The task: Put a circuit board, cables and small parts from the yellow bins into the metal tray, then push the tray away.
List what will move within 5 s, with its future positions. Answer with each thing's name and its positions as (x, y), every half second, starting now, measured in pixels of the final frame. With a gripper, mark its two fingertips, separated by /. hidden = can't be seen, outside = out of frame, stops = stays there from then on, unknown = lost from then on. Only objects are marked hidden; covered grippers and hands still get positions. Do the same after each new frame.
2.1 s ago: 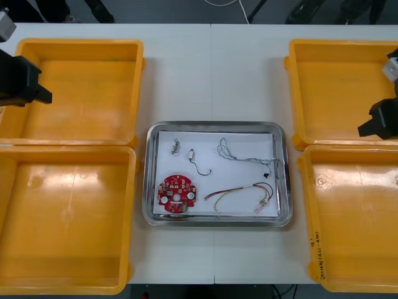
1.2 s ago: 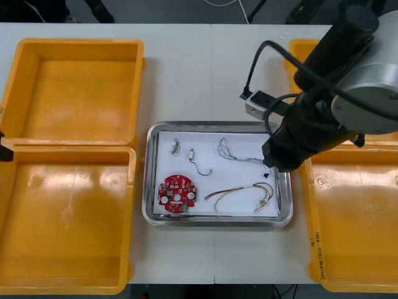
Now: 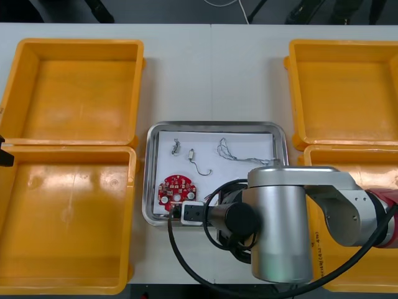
metal tray with electronic parts: (217, 174) (217, 174) (217, 174) (217, 174) (217, 172) (217, 168) (216, 161) (215, 153) (217, 139) (216, 122) (210, 107)
right gripper: (229, 210)/(229, 227) (223, 207)/(223, 236) (223, 207)/(223, 239) (222, 212)/(222, 236) (219, 214)/(219, 227) (218, 212)/(218, 220) (218, 205)/(218, 212) (216, 196)/(216, 203) (218, 179)/(218, 187) (217, 162)/(216, 169) (211, 144)/(210, 152)

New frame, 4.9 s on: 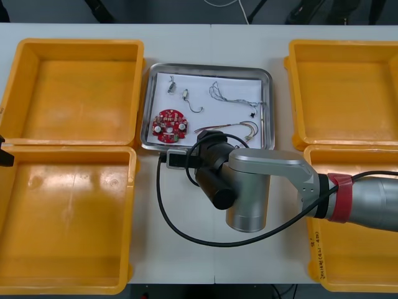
metal tray with electronic parts: (208, 108) (216, 102) (218, 91) (216, 78) (214, 72) (215, 70) (218, 66) (219, 63) (215, 62) stops
right gripper: (209, 146)/(208, 153) (217, 138)/(216, 146) (220, 126)/(219, 133) (217, 111)/(216, 119) (215, 105)/(214, 112) (215, 102)/(215, 109) (216, 96)/(215, 104) (216, 94)/(215, 101) (213, 92)/(212, 100) (212, 92)/(210, 101) (211, 87)/(210, 105)

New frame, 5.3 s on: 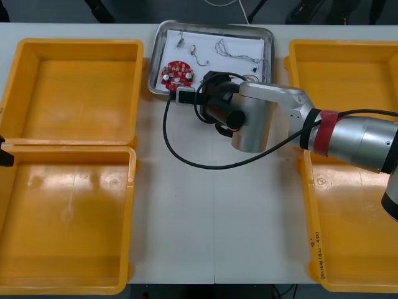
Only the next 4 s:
right gripper: (211, 83)/(210, 108) (218, 87)/(212, 118) (223, 97)/(215, 126) (245, 115)/(238, 134) (305, 124)/(302, 135) (361, 136)/(360, 145) (392, 152)/(393, 162) (390, 153)/(390, 162) (388, 148)/(388, 157)

